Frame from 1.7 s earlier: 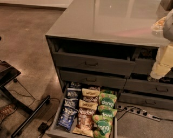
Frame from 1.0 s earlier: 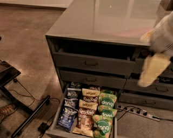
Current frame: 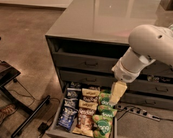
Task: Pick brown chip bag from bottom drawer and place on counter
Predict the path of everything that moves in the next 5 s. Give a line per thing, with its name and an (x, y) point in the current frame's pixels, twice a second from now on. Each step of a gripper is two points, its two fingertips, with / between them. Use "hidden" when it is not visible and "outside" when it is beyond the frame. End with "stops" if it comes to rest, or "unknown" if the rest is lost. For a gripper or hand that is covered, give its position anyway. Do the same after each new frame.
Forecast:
robot gripper: (112, 103)/(112, 70) (105, 110)/(108, 80) (98, 116)/(103, 89) (92, 120)/(100, 96) (88, 120)/(98, 98) (84, 120)/(96, 100) (81, 121)/(94, 103) (77, 123)/(93, 107) (75, 123)/(93, 110) (74, 122)/(93, 111) (74, 120)/(94, 111)

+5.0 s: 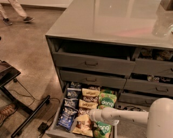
robot gripper: (74, 120)/(94, 111) (74, 119)/(95, 112) (74, 118)/(95, 111) (75, 116)/(96, 109) (76, 115)/(96, 109) (76, 115)/(96, 110) (76, 116)/(96, 111) (77, 116)/(94, 111) (78, 115)/(92, 111) (79, 115)/(90, 112) (80, 114)/(88, 112)

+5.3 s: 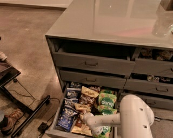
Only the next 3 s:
brown chip bag: (82, 120) (82, 120) (84, 117) (86, 114) (87, 115) (89, 115) (92, 112)
robot gripper: (81, 114)/(86, 112) (81, 114)/(86, 112) (83, 113)/(88, 112) (85, 113)/(90, 111) (86, 113)/(91, 111) (88, 112)/(93, 110) (92, 111)/(97, 109)

